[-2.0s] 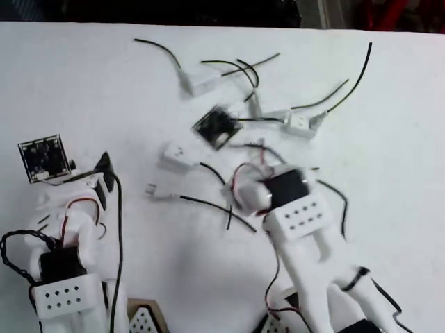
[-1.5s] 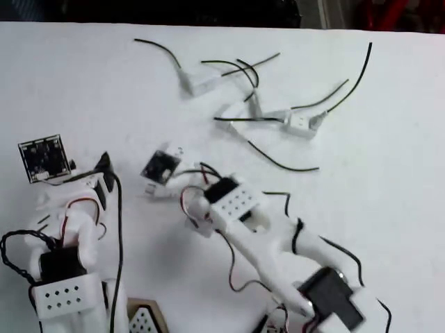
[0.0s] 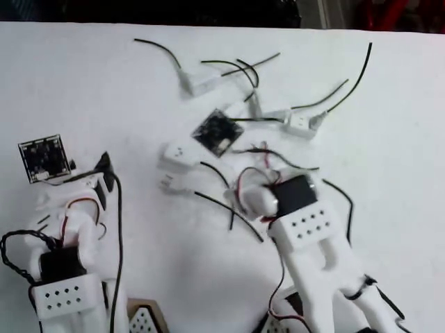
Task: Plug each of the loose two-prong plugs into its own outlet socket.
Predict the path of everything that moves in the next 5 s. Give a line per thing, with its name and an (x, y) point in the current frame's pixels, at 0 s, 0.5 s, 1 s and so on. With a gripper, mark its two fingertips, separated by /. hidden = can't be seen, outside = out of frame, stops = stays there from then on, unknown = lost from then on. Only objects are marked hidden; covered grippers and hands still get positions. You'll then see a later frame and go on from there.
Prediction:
white two-prong plug with black cord: (178, 186) hidden hidden hidden (254, 153) (268, 155) (280, 155) (283, 162) (283, 162) (283, 162) (273, 171)
right gripper: (236, 199)/(252, 181) (187, 199)/(200, 180) (176, 195)/(184, 180) (209, 172)/(220, 165) (247, 151)/(261, 152) (261, 151)/(275, 159) (273, 149)/(285, 160) (274, 157)/(292, 160) (280, 181)/(288, 163) (280, 181)/(283, 157) (272, 180)/(272, 162)

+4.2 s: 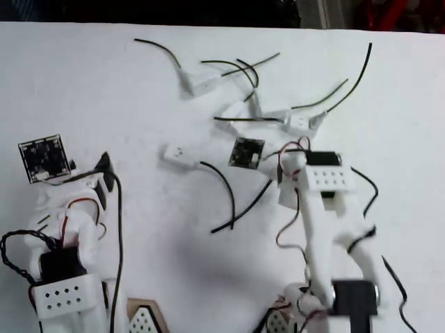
white two-prong plug with black cord: (283, 162) (280, 164) (270, 176) (266, 192) (263, 208) (261, 212) (257, 213) (254, 215) (254, 218) (266, 203) (273, 192)
left gripper: (72, 160)/(106, 152) (72, 160)/(106, 152) (72, 160)/(106, 152) (72, 160)/(106, 152) (72, 160)/(106, 152) (72, 160)/(106, 152) (72, 160)/(106, 152) (72, 160)/(106, 152) (72, 160)/(106, 152) (72, 160)/(106, 152) (89, 153)/(124, 148)
right gripper: (283, 191)/(286, 164) (277, 178)/(279, 156) (270, 184)/(269, 168) (266, 201)/(267, 185) (262, 218)/(265, 202) (260, 222)/(264, 206) (255, 223)/(260, 207) (253, 224)/(258, 209) (253, 225)/(258, 210) (263, 209)/(270, 197) (268, 196)/(279, 187)

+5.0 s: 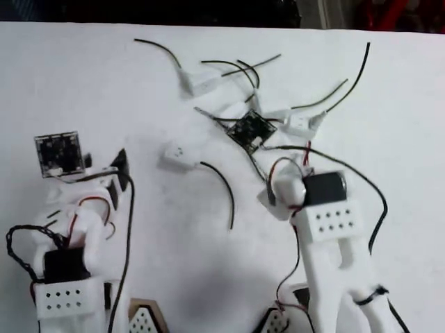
white two-prong plug with black cord: (273, 192) (248, 167) (219, 178) (215, 184) (211, 189) (252, 166) (269, 162) (268, 162) (268, 162) (263, 162) (254, 163)
white outlet socket with black cord: (182, 157) (182, 157) (182, 157) (182, 157) (182, 157) (182, 157) (183, 156) (186, 150) (193, 149) (197, 153) (199, 161)
left gripper: (89, 153)/(124, 148) (111, 159)/(145, 160) (132, 147)/(163, 154) (143, 149)/(173, 157) (154, 150)/(184, 160) (162, 146)/(186, 162) (169, 144)/(186, 167) (181, 140)/(195, 161) (188, 139)/(202, 158) (183, 136)/(198, 154) (171, 132)/(188, 149)
right gripper: (268, 196)/(279, 187) (238, 169)/(254, 165) (210, 179)/(226, 173) (206, 183)/(222, 178) (202, 188)/(218, 182) (243, 162)/(259, 163) (260, 159)/(276, 161) (259, 160)/(275, 162) (259, 160)/(275, 162) (253, 160)/(270, 161) (243, 161)/(261, 161)

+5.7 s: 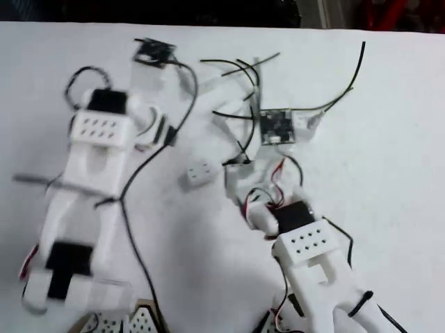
white two-prong plug with black cord: (241, 163) (214, 165) (192, 166) (195, 164) (196, 163) (194, 161) (195, 162) (188, 170) (187, 183) (193, 179) (197, 166)
white outlet socket with black cord: (203, 172) (209, 170) (214, 168) stops
left gripper: (154, 126)/(175, 142) (125, 154)/(149, 162) (101, 176)/(129, 178) (101, 176)/(129, 178) (101, 176)/(129, 178) (101, 176)/(129, 178) (100, 175)/(129, 176) (115, 157)/(149, 161) (137, 148)/(177, 156) (122, 154)/(166, 158) (91, 160)/(136, 154)
right gripper: (229, 163)/(248, 160) (204, 164)/(220, 160) (183, 164)/(199, 160) (186, 161)/(202, 157) (187, 160)/(203, 156) (185, 159)/(201, 154) (187, 161)/(202, 157) (178, 168)/(193, 163) (172, 177)/(188, 169) (177, 175)/(193, 167) (184, 168)/(200, 162)

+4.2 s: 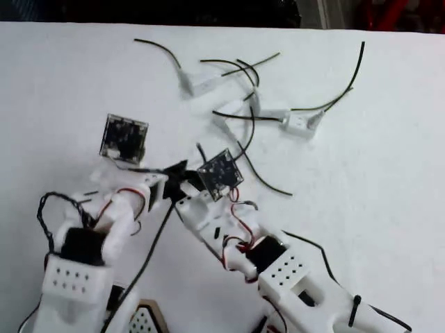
white two-prong plug with black cord: (191, 189) (194, 173) (199, 166) (200, 164) (205, 155) (211, 151) (210, 156) stops
white outlet socket with black cord: (216, 167) (216, 167) (216, 166) (216, 164) (219, 158) (223, 153) stops
left gripper: (145, 150)/(188, 160) (107, 157)/(151, 156) (90, 160)/(134, 154) (88, 160)/(132, 153) (89, 161)/(132, 154) (90, 162)/(133, 155) (88, 161)/(130, 154) (85, 163)/(113, 159) (99, 179)/(113, 179) (115, 197)/(124, 199) (118, 207)/(127, 210)
right gripper: (173, 180)/(189, 171) (180, 171)/(196, 164) (187, 168)/(202, 161) (190, 167)/(204, 160) (198, 153)/(212, 147) (210, 126)/(222, 122) (233, 141)/(245, 138) (250, 181)/(261, 179) (258, 205)/(268, 203) (263, 216)/(272, 214) (263, 220)/(272, 219)

